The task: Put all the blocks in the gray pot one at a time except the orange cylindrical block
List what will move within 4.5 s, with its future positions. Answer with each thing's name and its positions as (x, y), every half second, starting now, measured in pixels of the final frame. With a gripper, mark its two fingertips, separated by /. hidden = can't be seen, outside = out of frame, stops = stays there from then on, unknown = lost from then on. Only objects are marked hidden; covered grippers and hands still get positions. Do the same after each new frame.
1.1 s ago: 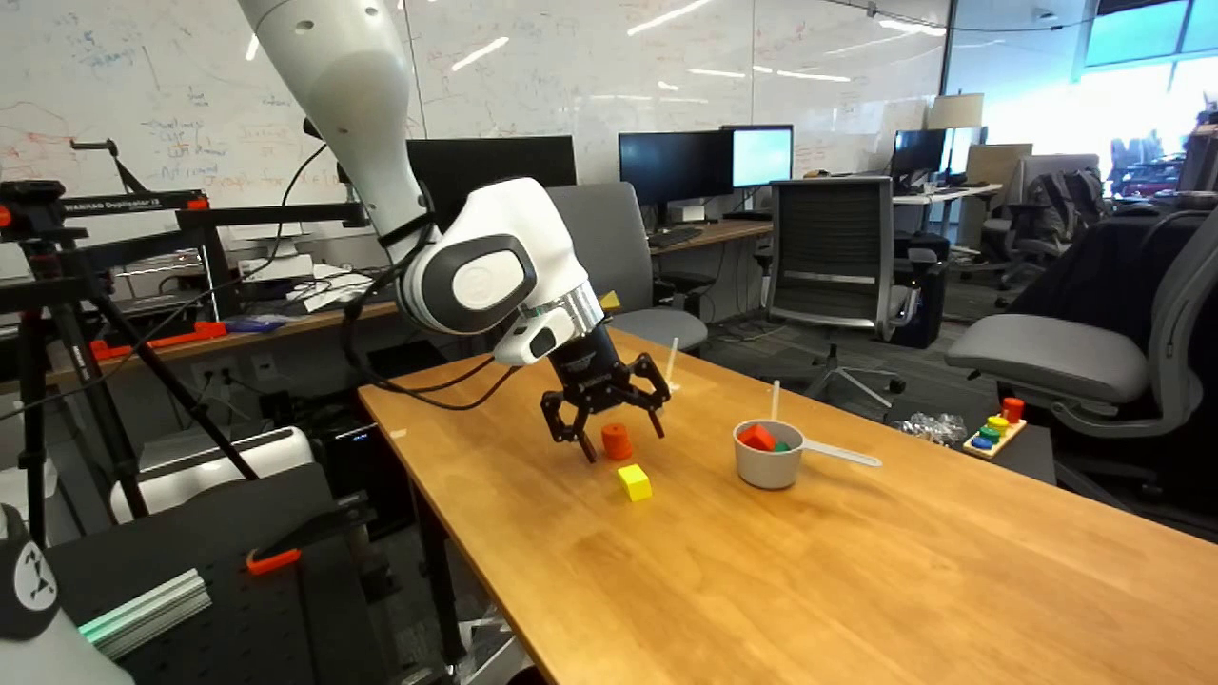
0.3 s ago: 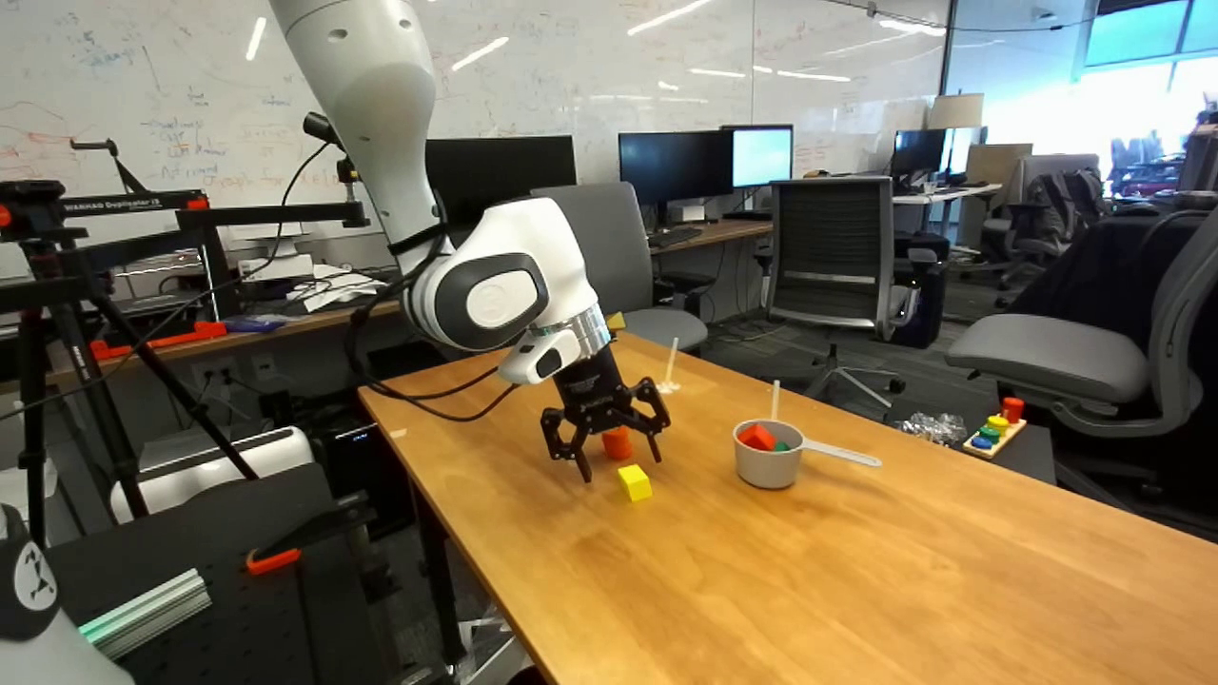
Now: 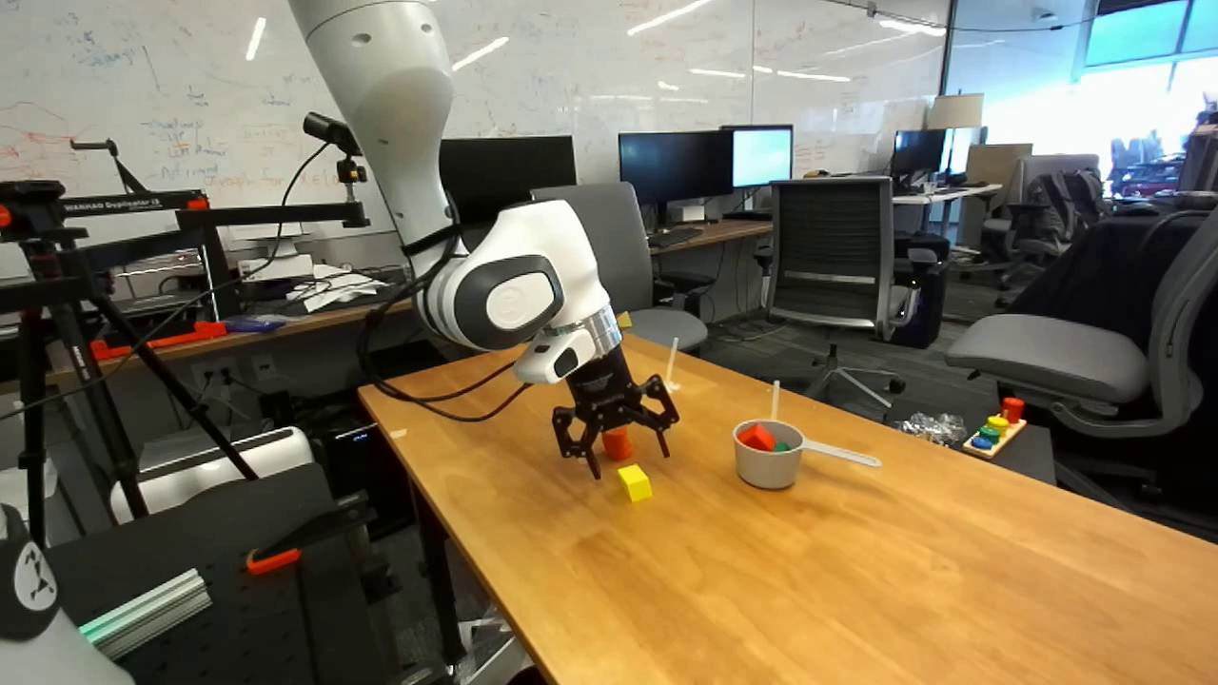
yellow block: (634, 483) (635, 483) (642, 485) (679, 459) (723, 411) (772, 363) (791, 358) (788, 388) (784, 418) (782, 438)
gripper: (599, 474)/(662, 453) (616, 482)/(654, 470) (626, 483)/(648, 476) (665, 463)/(688, 454) (710, 414)/(732, 402) (760, 364)/(782, 350) (780, 363)/(801, 349) (788, 389)/(809, 376) (773, 405)/(793, 394) (748, 409)/(797, 382)

